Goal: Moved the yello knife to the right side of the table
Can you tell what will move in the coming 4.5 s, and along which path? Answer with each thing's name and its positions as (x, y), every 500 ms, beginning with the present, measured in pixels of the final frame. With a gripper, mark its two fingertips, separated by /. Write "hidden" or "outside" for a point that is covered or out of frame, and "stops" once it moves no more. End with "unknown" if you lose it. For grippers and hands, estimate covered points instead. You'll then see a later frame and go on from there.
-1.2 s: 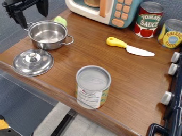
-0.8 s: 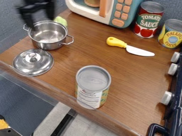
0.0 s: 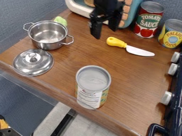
yellow-handled toy knife: (130, 47) (130, 48) (130, 48) (126, 51) (119, 49) (120, 50) (130, 62) (140, 73) (142, 79) (142, 82)
black robot gripper: (98, 39)/(114, 31) (106, 41)/(122, 35) (104, 48)/(119, 42) (103, 48)/(115, 43) (97, 41)/(108, 37) (103, 39)/(115, 39) (121, 47)/(133, 50) (139, 55)/(151, 62) (139, 59)/(154, 69) (136, 62)/(154, 73)

